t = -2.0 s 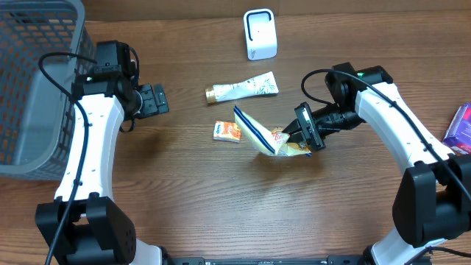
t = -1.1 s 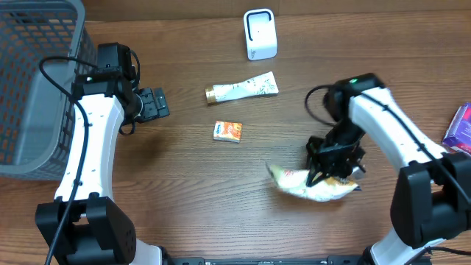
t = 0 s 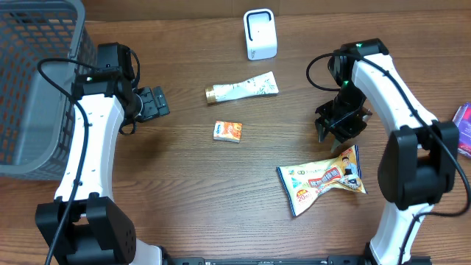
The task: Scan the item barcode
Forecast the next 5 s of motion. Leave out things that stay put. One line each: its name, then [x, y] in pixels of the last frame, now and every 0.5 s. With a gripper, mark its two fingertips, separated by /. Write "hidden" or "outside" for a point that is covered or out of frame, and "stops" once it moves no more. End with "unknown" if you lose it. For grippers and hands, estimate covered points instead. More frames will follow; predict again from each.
white and yellow snack bag: [321, 179] [321, 179] [321, 179] [311, 189] [282, 194] [271, 186] [291, 177] [306, 170] [299, 163] stops
robot's left gripper: [127, 122]/[162, 109] [127, 122]/[162, 109] [127, 124]/[162, 110] [127, 124]/[162, 110] [127, 124]/[162, 110] [127, 125]/[162, 112] [127, 127]/[162, 114] [127, 131]/[163, 118] stops
robot's right gripper: [322, 143]/[332, 151] [334, 150]/[372, 176] [322, 182]/[344, 202] [329, 186]/[329, 186] [287, 200]/[287, 200] [274, 183]/[274, 183] [296, 173]/[296, 173] [319, 172]/[318, 176] [303, 172]/[305, 183] [310, 165]/[323, 185] [317, 149]/[345, 175]

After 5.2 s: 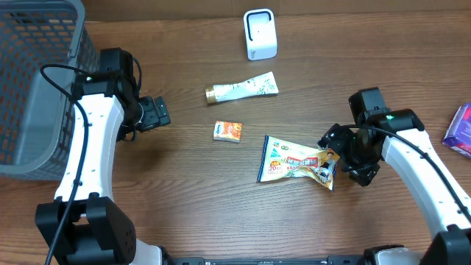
white and yellow snack bag: [296, 162] [294, 162] [291, 161] [311, 169] [383, 147] [324, 155] [302, 156] [271, 169] [274, 171] [273, 176] [272, 182]
robot's right gripper: [322, 151]/[350, 176] [318, 153]/[336, 171] [326, 170]/[329, 173] [349, 171]/[349, 171] [397, 134]/[397, 134] [339, 133]/[339, 133] [326, 135]/[326, 135] [242, 150]/[280, 152] [260, 154]/[260, 154] [265, 159]/[265, 159] [264, 178]/[267, 179]

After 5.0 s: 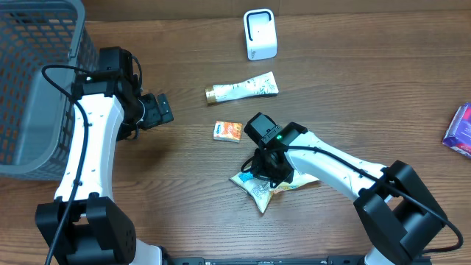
white and yellow snack bag: [272, 182] [274, 191] [283, 191] [283, 194] [282, 199] [287, 198] [287, 198] [281, 194] [268, 183] stops
robot's right gripper: [264, 178]/[267, 179] [263, 190]/[272, 192] [273, 170]/[281, 171] [288, 194]/[294, 195] [280, 198]/[293, 200] [263, 179]/[288, 172] [301, 180]/[301, 180] [310, 212]/[312, 212] [303, 182]/[307, 183] [285, 146]/[289, 148] [273, 137]/[292, 149]

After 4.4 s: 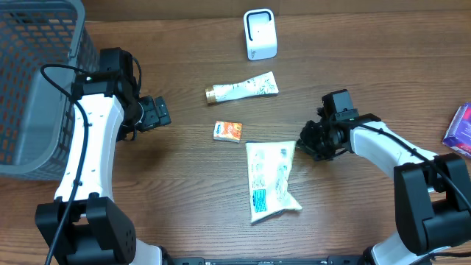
white and yellow snack bag: [270, 180] [269, 180] [268, 180] [267, 180] [267, 180] [267, 180] [267, 180] [268, 175] [267, 164] [264, 150] [268, 131]
robot's right gripper: [294, 145]/[297, 147] [271, 138]/[286, 147] [290, 160]/[318, 169] [292, 184]/[321, 201] [303, 184]/[327, 214] [288, 185]/[311, 213] [273, 187]/[293, 216] [276, 190]/[276, 190] [291, 178]/[291, 178] [291, 164]/[291, 164] [291, 154]/[291, 154]

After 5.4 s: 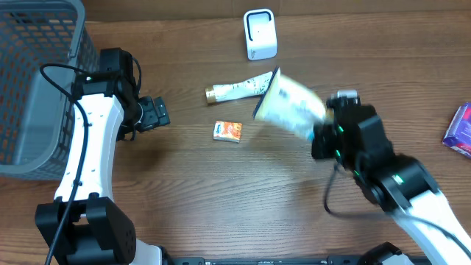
white and yellow snack bag: [291, 105] [309, 18] [306, 12] [286, 17] [286, 8] [283, 4] [280, 10] [276, 16] [281, 28] [299, 27] [335, 7]
robot's right gripper: [317, 127]/[317, 127] [328, 36]/[328, 36] [318, 17]/[318, 17] [299, 14]/[299, 14] [301, 12]/[301, 12] [297, 6]/[297, 6] [289, 21]/[289, 21] [290, 25]/[290, 25] [291, 44]/[291, 44] [291, 53]/[291, 53] [319, 15]/[319, 15]

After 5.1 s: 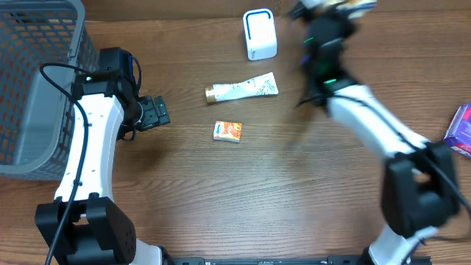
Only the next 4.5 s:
white and yellow snack bag: [342, 3] [400, 44] [459, 85] hidden [470, 93] stops
robot's left gripper: [127, 134]/[163, 121] [127, 134]/[163, 121] [127, 134]/[163, 121] [127, 134]/[163, 121] [127, 128]/[162, 115] [93, 93]/[133, 79] [85, 87]/[128, 74] [86, 88]/[128, 75] [87, 92]/[130, 79] [87, 93]/[130, 79]
robot's right gripper: [359, 3]/[359, 3] outside outside [337, 90]/[372, 106] [239, 139]/[273, 137] [229, 130]/[262, 128] [218, 123]/[251, 126] [214, 130]/[246, 133] [213, 132]/[245, 136] [212, 129]/[242, 132]

